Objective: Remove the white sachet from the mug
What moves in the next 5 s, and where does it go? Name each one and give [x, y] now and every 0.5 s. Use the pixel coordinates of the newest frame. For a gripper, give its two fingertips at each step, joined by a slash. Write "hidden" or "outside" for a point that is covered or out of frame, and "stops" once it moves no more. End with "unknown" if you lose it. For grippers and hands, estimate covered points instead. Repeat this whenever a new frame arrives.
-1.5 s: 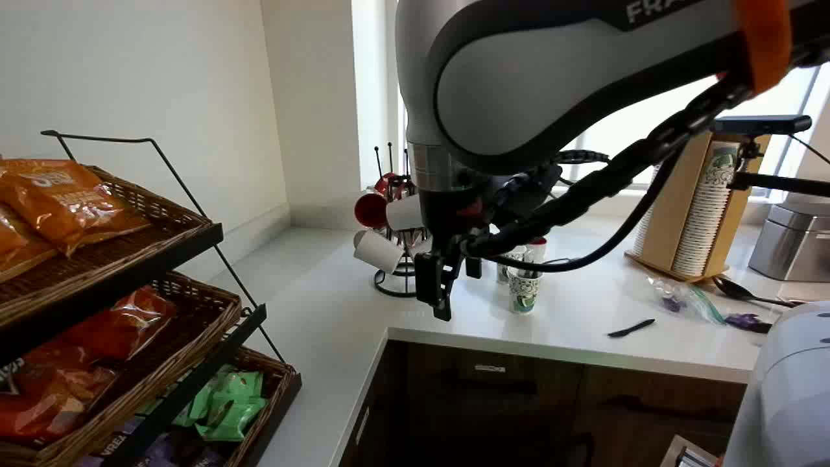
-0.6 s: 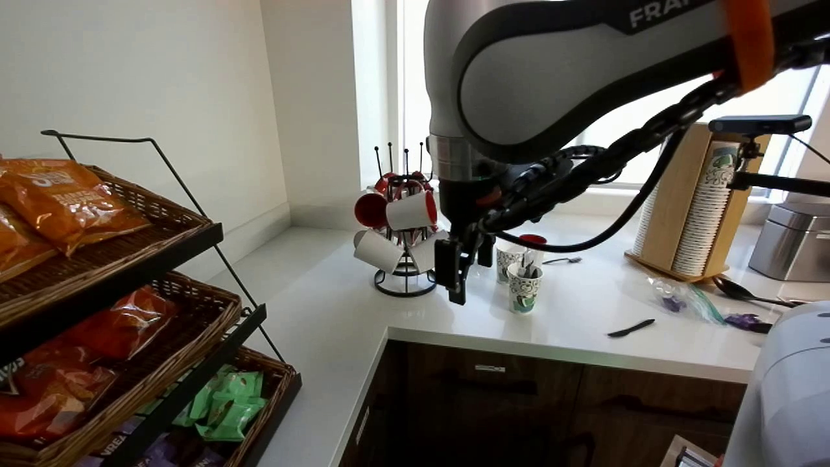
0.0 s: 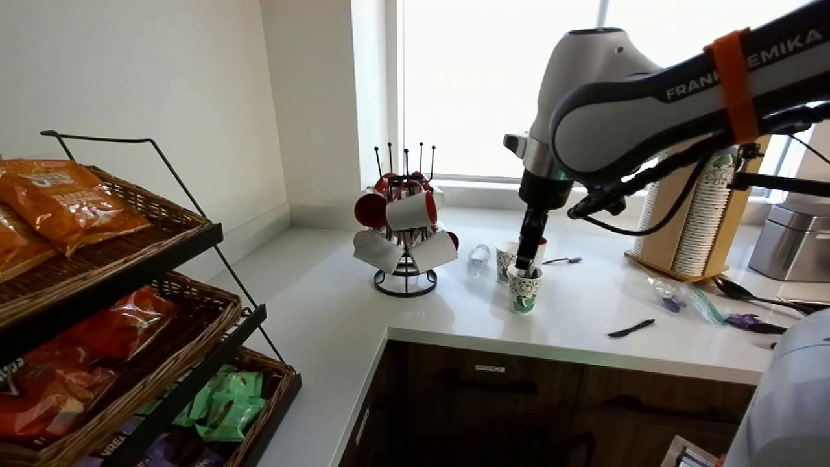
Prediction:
gripper: [527, 238]/[520, 267] [543, 237]/[538, 267] [552, 231]/[545, 259] [559, 238]/[553, 264] [556, 243]/[549, 269] [554, 246]/[547, 272] [548, 240]/[538, 265] [540, 244]/[528, 268] [544, 248]/[532, 270] stops

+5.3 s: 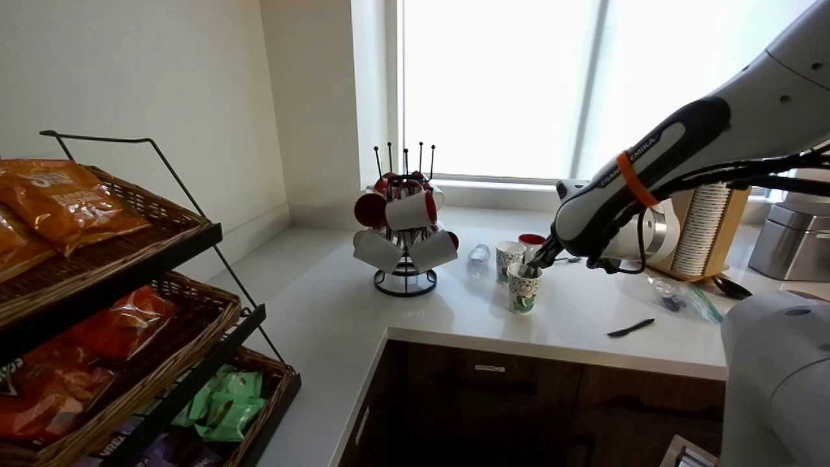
white sachet of plastic cutlery: [524, 278] [523, 278] [522, 274] [522, 265] [520, 253] [521, 230] [528, 206] [580, 199] [612, 246] [619, 293] [609, 301]
gripper: [536, 258]/[531, 268] [534, 257]/[528, 268] [529, 260]/[529, 260] [529, 246]/[528, 247] [526, 230]/[526, 230] [525, 211]/[525, 211] [534, 184]/[534, 184] [590, 177]/[590, 177] [624, 225]/[624, 226] [635, 271]/[634, 272] [635, 266]/[621, 277]

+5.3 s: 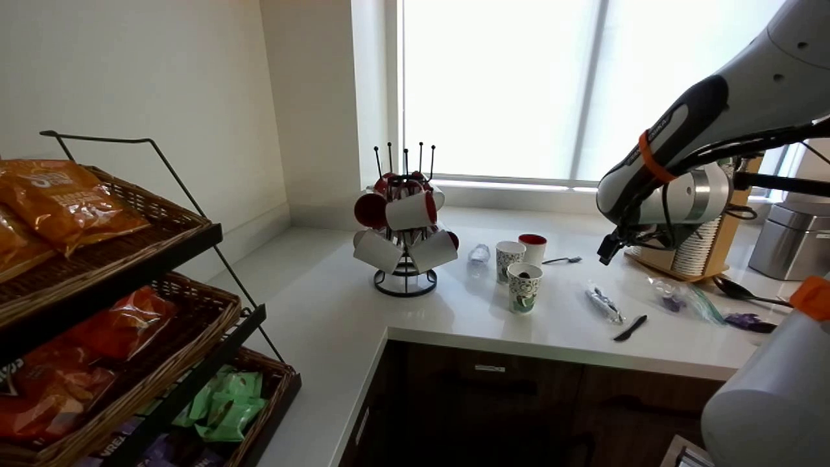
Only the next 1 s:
gripper: [624, 247]/[605, 264] [604, 244]/[582, 262] [570, 240]/[551, 259]

